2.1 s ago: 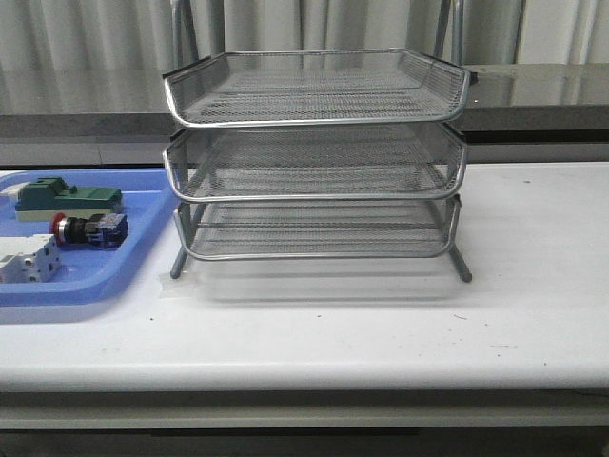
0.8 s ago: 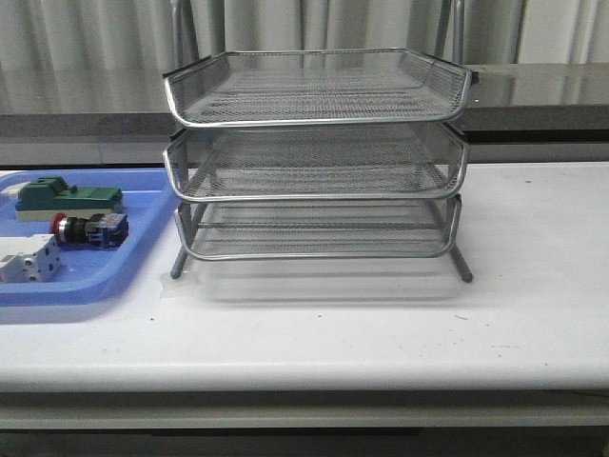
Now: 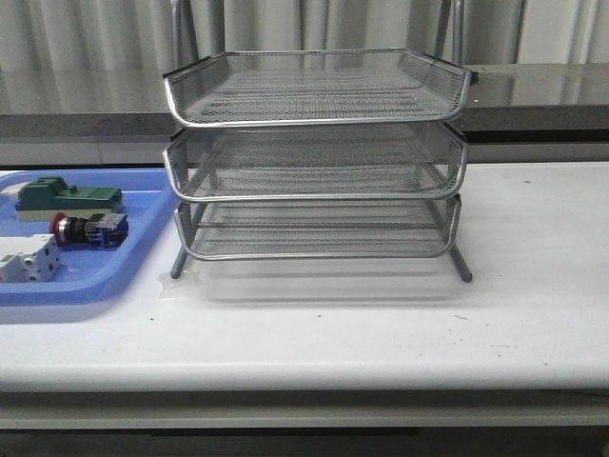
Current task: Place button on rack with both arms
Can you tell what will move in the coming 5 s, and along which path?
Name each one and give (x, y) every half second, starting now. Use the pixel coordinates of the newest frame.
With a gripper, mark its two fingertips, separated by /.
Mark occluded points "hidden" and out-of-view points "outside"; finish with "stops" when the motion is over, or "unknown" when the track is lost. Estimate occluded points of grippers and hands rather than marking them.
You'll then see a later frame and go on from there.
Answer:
silver mesh tray: (315, 162) (315, 162) (315, 162) (315, 162) (315, 162) (315, 165) (317, 181) (320, 203) (321, 209) stops
robot's right gripper: outside outside (531, 125)/(572, 165) (463, 180)/(494, 215) (426, 174)/(452, 207) (430, 186)/(436, 194) (449, 224)/(456, 233) (493, 266)/(501, 277) (489, 256)/(531, 306) (546, 236)/(602, 285) outside

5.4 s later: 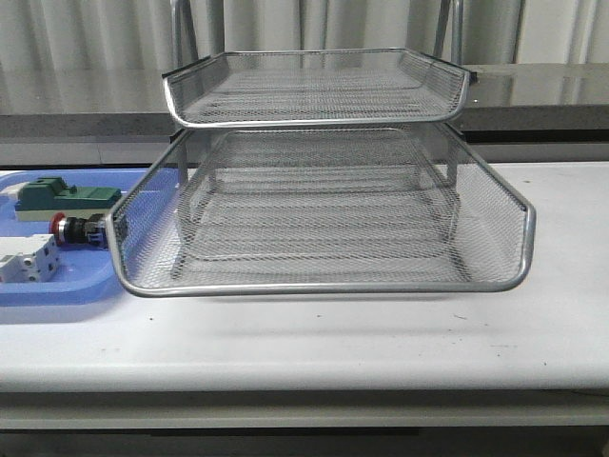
robot's left gripper: outside outside outside outside outside outside outside/(32, 82) outside/(46, 85) (44, 91)/(84, 111) (83, 160)/(101, 183) (93, 165)/(100, 190)

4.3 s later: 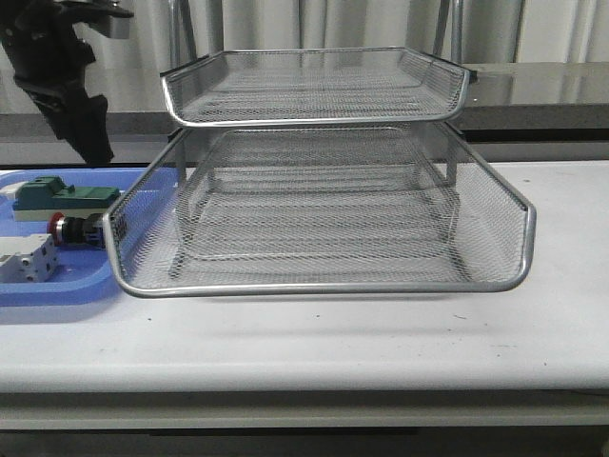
red-capped push button: (89, 230) (89, 230) (89, 230) (89, 230) (89, 230) (89, 230) (89, 225) (76, 159) (80, 93) (132, 84) (183, 75)
robot's left gripper: (76, 135)/(98, 157) (88, 163)/(100, 187) (100, 182)/(104, 207) (101, 206)/(100, 233) (104, 225)/(102, 251) (104, 227)/(102, 249) (104, 230)/(103, 243) (98, 163)/(101, 175) (58, 46)/(65, 59) (65, 17)/(66, 31) (221, 71)/(221, 84)

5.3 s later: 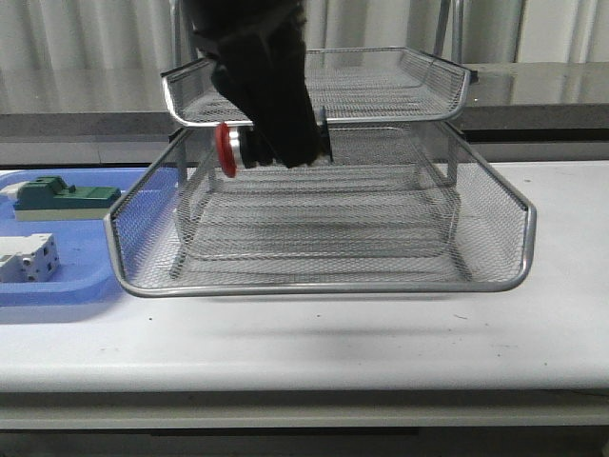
red-capped push button: (273, 144) (286, 199) (300, 209) stops
robot's left gripper: (306, 133)/(311, 151) (315, 172)/(323, 199) (305, 148)/(320, 174) (131, 14)/(156, 24) outside outside outside outside outside stops
robot's right gripper: outside outside outside outside outside outside outside outside outside outside (442, 209)/(442, 209)

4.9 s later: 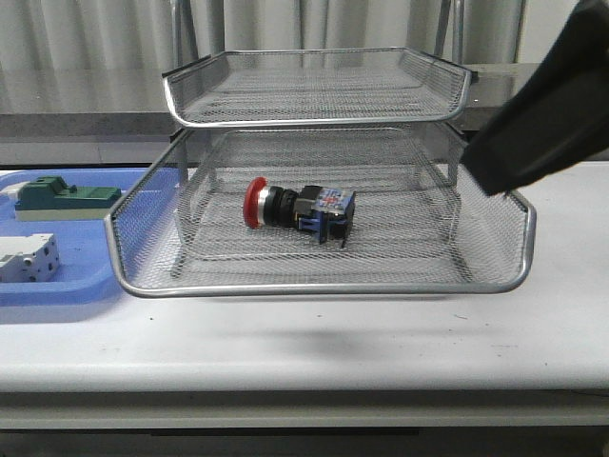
red-capped push button: (300, 209) (300, 209) (300, 208) (303, 170) (303, 160) stops
silver mesh tray: (321, 209) (321, 209) (321, 208) (317, 175) (316, 166) stops
robot's right gripper: (483, 167)/(483, 167) (360, 325)/(360, 325) (356, 354)/(356, 354) (355, 273)/(355, 273) (361, 257)/(361, 257) (393, 189)/(393, 189) outside outside outside outside outside

